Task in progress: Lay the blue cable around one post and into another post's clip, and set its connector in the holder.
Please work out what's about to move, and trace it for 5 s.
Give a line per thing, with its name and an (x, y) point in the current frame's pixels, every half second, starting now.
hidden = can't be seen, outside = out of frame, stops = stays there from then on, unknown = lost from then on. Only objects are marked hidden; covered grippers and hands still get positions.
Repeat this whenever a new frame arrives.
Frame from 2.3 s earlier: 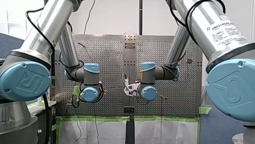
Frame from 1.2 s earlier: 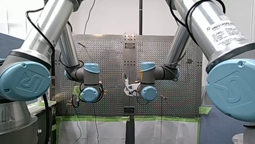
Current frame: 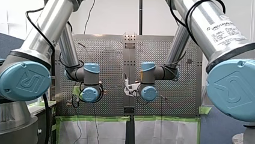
blue cable: (95, 108) (95, 108) (95, 109) (94, 109) (94, 109) (94, 109) (93, 107) (94, 101) (96, 94) (95, 88) (92, 83)
robot's left gripper: (100, 88) (100, 88) (100, 89) (100, 90) (100, 90) (100, 90) (98, 90) (96, 79) (97, 65) (93, 51) (89, 39)
robot's right gripper: (138, 85) (138, 85) (138, 85) (138, 85) (141, 86) (141, 86) (140, 79) (139, 64) (139, 47) (134, 52) (129, 47)

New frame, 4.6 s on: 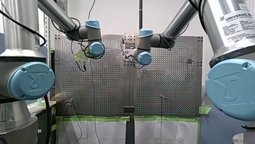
blue cable: (95, 88) (91, 82) (87, 77) (84, 78) (82, 78) (79, 78) (77, 78) (74, 77) (73, 77) (76, 76) (79, 76)
robot's left gripper: (93, 48) (88, 36) (81, 20) (79, 26) (77, 34) (73, 35) (69, 39) (64, 37) (61, 41) (69, 47) (70, 51)
robot's right gripper: (133, 52) (129, 45) (124, 37) (121, 29) (119, 26) (117, 29) (115, 31) (111, 30) (110, 27) (115, 30) (121, 42)

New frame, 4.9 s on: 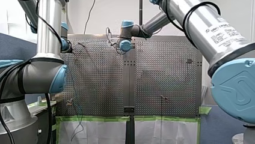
blue cable: (79, 76) (82, 75) (85, 74) (88, 73) (91, 72) (94, 73) (99, 74) (104, 77) (108, 78) (110, 78) (110, 80)
robot's left gripper: (70, 50) (73, 52) (75, 52) stops
robot's right gripper: (120, 40) (128, 48) (139, 55) (148, 61) (157, 67) (163, 77) (172, 93) (184, 105) (189, 100) (192, 104) (185, 103)

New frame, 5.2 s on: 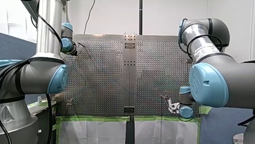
robot's right gripper: (183, 102) (180, 100) (177, 101) (176, 102) (179, 102) stops

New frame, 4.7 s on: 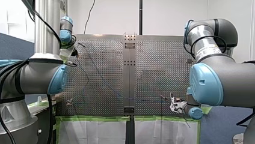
robot's left gripper: (75, 55) (77, 52) (74, 56) (73, 56) (73, 58) (71, 58) (69, 57) (68, 55) (69, 51) (70, 49) (68, 52)

